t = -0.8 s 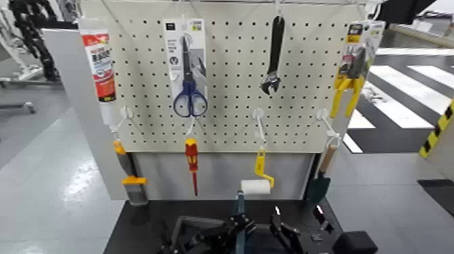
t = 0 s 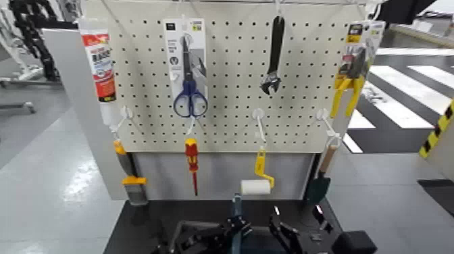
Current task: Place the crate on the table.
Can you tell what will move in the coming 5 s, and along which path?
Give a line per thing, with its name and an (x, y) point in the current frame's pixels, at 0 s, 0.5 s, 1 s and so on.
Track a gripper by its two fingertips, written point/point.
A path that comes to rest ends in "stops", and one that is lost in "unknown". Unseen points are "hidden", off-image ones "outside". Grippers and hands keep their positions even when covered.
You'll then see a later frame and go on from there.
blue-gray crate with handle: (233, 252) (228, 252) (222, 249) (216, 247) (213, 244) (211, 243) (212, 241) (214, 239) stops
robot's left gripper: (246, 225)/(245, 222) (238, 225)/(237, 222) (231, 218)/(230, 215) (224, 215)/(223, 213) (220, 212)/(220, 210) (219, 209)/(219, 207) (220, 207)/(220, 205) (221, 205)/(221, 202) (222, 212)/(221, 198) (211, 220)/(212, 195) (189, 218)/(198, 196)

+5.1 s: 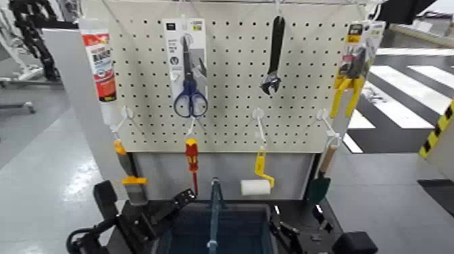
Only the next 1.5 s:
robot's left gripper: (180, 214)/(192, 195) (135, 198)/(166, 189) (111, 194)/(152, 191) (101, 198)/(147, 197)

